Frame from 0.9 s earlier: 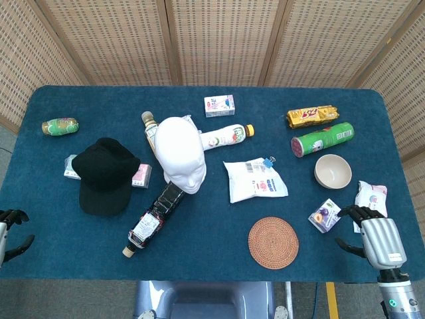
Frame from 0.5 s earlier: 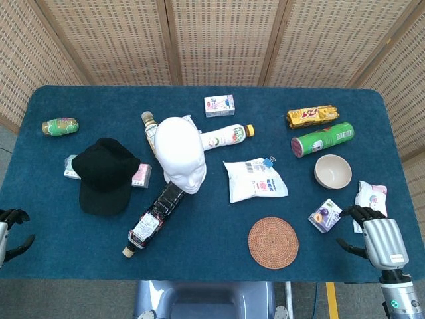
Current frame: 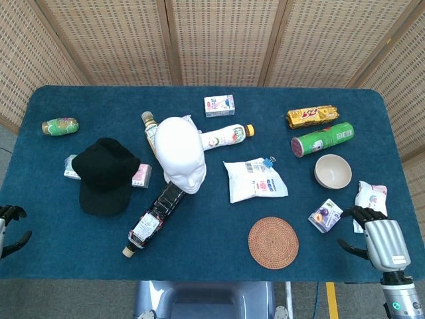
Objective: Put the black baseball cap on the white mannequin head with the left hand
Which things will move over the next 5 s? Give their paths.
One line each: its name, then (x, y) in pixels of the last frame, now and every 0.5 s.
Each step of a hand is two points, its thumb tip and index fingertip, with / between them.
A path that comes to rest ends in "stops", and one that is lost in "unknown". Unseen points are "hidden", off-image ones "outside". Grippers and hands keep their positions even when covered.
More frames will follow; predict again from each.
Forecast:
black baseball cap: (106, 175) (106, 175) (106, 175) (106, 175) (106, 175) (106, 175) (107, 172) (108, 159) (104, 146) (97, 137) (102, 116)
left robot hand: (31, 232)/(25, 217) (31, 222)/(27, 205) (51, 219)/(49, 201) (74, 218)/(73, 197) (87, 216)/(84, 194) (97, 215)/(93, 192) (100, 210)/(96, 188) (97, 193)/(95, 175) (94, 175)/(91, 159) (89, 154)/(84, 140) (95, 129)/(91, 116)
right robot hand: (339, 240)/(341, 216) (339, 241)/(342, 217) (340, 243)/(343, 217) (342, 243)/(345, 218) (348, 243)/(351, 218) (351, 243)/(355, 219) (353, 243)/(357, 219) (355, 243)/(360, 218) stops

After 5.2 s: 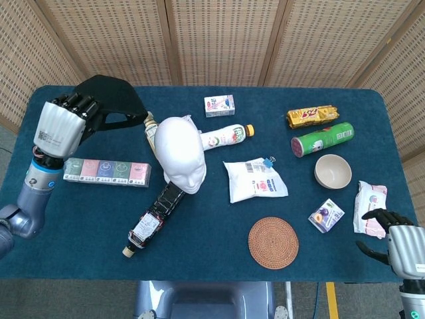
black baseball cap: (108, 103) (162, 96) (175, 107) (170, 122) (171, 137) (171, 144) (173, 146) (175, 148) (175, 151) (173, 153) (169, 156)
left robot hand: (101, 118)/(98, 105) (154, 114)/(157, 100) (166, 135)/(172, 126) (164, 158)/(172, 150) (164, 185)/(171, 179) (161, 189)/(167, 184) (161, 189)/(167, 184) (158, 190)/(163, 185) (146, 190)/(154, 178) (121, 191)/(135, 169) (77, 202)/(83, 171)
right robot hand: (357, 242)/(363, 218) (363, 244)/(370, 219) (366, 245)/(373, 221) (365, 245)/(373, 221) (363, 245)/(371, 220) (363, 245)/(371, 220) (363, 245)/(370, 220) (363, 245)/(370, 219) (361, 244)/(368, 219) (359, 242)/(365, 217) (354, 239)/(360, 213)

